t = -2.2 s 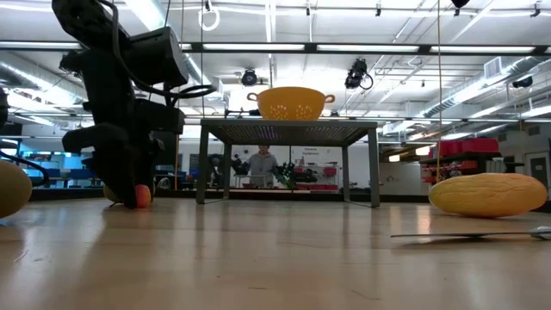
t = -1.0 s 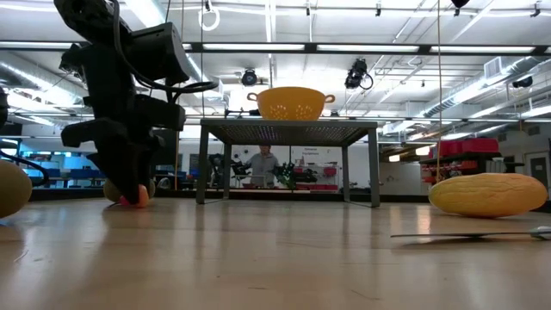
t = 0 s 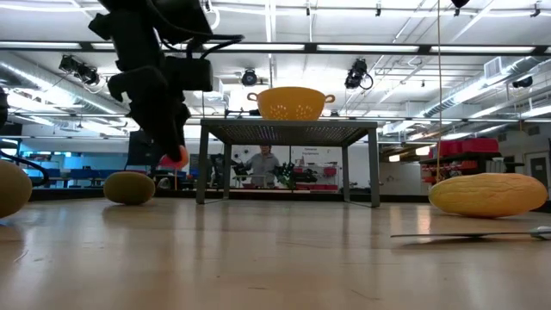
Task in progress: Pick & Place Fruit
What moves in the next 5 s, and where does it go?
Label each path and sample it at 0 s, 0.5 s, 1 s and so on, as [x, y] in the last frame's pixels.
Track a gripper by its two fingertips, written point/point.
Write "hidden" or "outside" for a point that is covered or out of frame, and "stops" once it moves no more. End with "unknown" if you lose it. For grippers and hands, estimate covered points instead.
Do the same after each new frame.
small red fruit: [174, 157] [195, 138] [229, 101] [236, 94] [255, 58] [264, 40] [263, 44] [261, 50] [261, 51] [261, 51] [269, 40]
robot's left gripper: [182, 161]/[177, 159] [203, 142]/[201, 139] [239, 101]/[239, 96] [240, 101]/[241, 95] [261, 61]/[263, 53] [268, 45]/[271, 37] [266, 50]/[270, 42] [264, 56]/[268, 49] [263, 57]/[267, 50] [263, 57]/[267, 50] [273, 45]/[277, 38]
robot's right gripper: outside outside outside outside outside outside outside outside outside [398, 8]/[398, 8] [370, 10]/[370, 10]

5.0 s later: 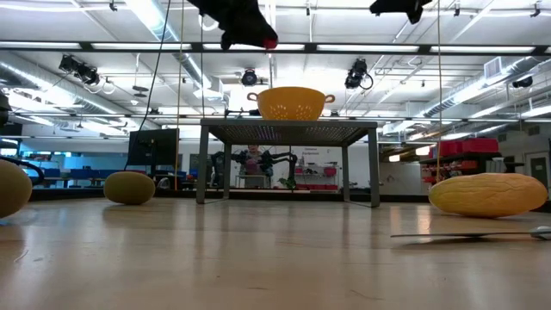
small red fruit: [269, 40] [272, 32] [275, 37] [283, 62] [277, 80] hidden hidden hidden hidden hidden hidden
robot's left gripper: [273, 45]/[277, 38] [277, 37]/[280, 29] [276, 37]/[280, 30] [289, 70]/[294, 64] [281, 83]/[286, 79] [280, 86]/[285, 82] [280, 97]/[285, 93] [279, 96]/[286, 91] [274, 72]/[283, 64] [270, 59]/[276, 49] [268, 57]/[270, 52]
robot's right gripper: [370, 10]/[370, 10] [367, 14]/[367, 14] [367, 14]/[367, 14] [367, 14]/[367, 14] [367, 15]/[367, 15] [367, 15]/[367, 15] [364, 20]/[364, 20] stops

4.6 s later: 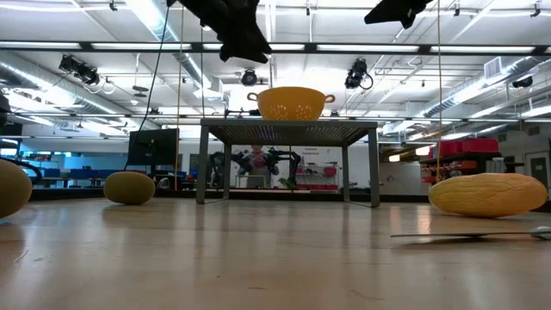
robot's left gripper: [266, 61]/[270, 53] [269, 56]/[271, 51] [272, 49]/[273, 47] [267, 39]/[267, 38] [261, 36]/[262, 36] [244, 48]/[244, 48] [206, 43]/[206, 43] [186, 47]/[186, 47] [176, 76]/[176, 76] [141, 119]/[141, 119] [133, 131]/[132, 131]

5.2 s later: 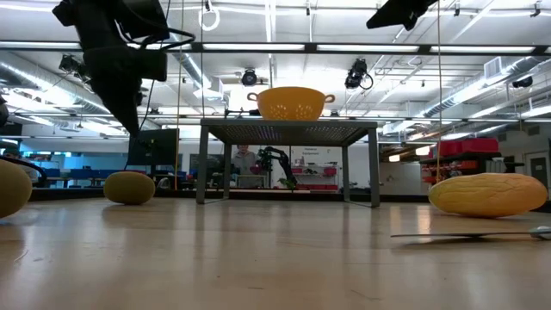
robot's left gripper: [136, 135]/[136, 134] [133, 141]/[131, 133] [132, 143]/[133, 133] [139, 153]/[139, 148] [134, 171]/[134, 171] [140, 171]/[138, 171] [127, 190]/[124, 193] [128, 190]/[123, 195] [122, 200]/[116, 205] [130, 195]/[125, 198] [127, 196]/[123, 198]

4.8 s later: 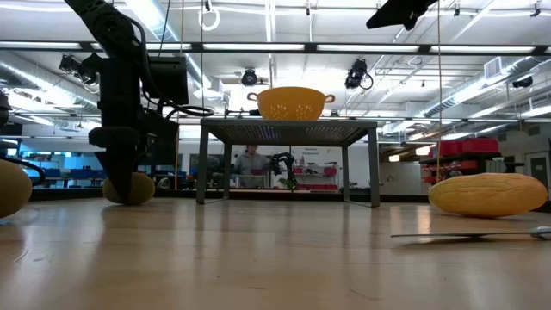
brown kiwi: [128, 188] [128, 188] [132, 182] [148, 154] [166, 137] [201, 102] [229, 77] [250, 65] [250, 59] [249, 29] [251, 16]
robot's left gripper: [128, 196]/[123, 198] [126, 196]/[123, 198] [121, 195]/[117, 195] [149, 163]/[144, 159] [165, 149]/[161, 143] [211, 108]/[212, 98] [222, 95]/[223, 84] [252, 77]/[257, 65] [252, 76]/[257, 63] [253, 40]/[258, 24] [252, 32]/[258, 18]

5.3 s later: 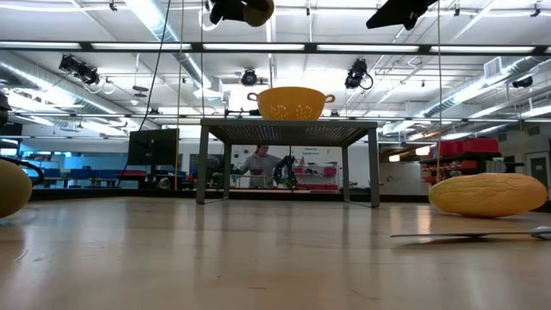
brown kiwi: [257, 9] [257, 9] [273, 31] [283, 46] [286, 64] [290, 78] [288, 82] [287, 85] hidden hidden hidden
robot's left gripper: [261, 22]/[268, 9] [261, 21]/[268, 9] [281, 46]/[288, 35] [284, 54]/[291, 44] [290, 75]/[299, 66] [293, 86]/[301, 77] [288, 94]/[296, 86] [287, 95]/[295, 87] [286, 95]/[298, 86] [285, 91]/[297, 81] [279, 79]/[291, 69]

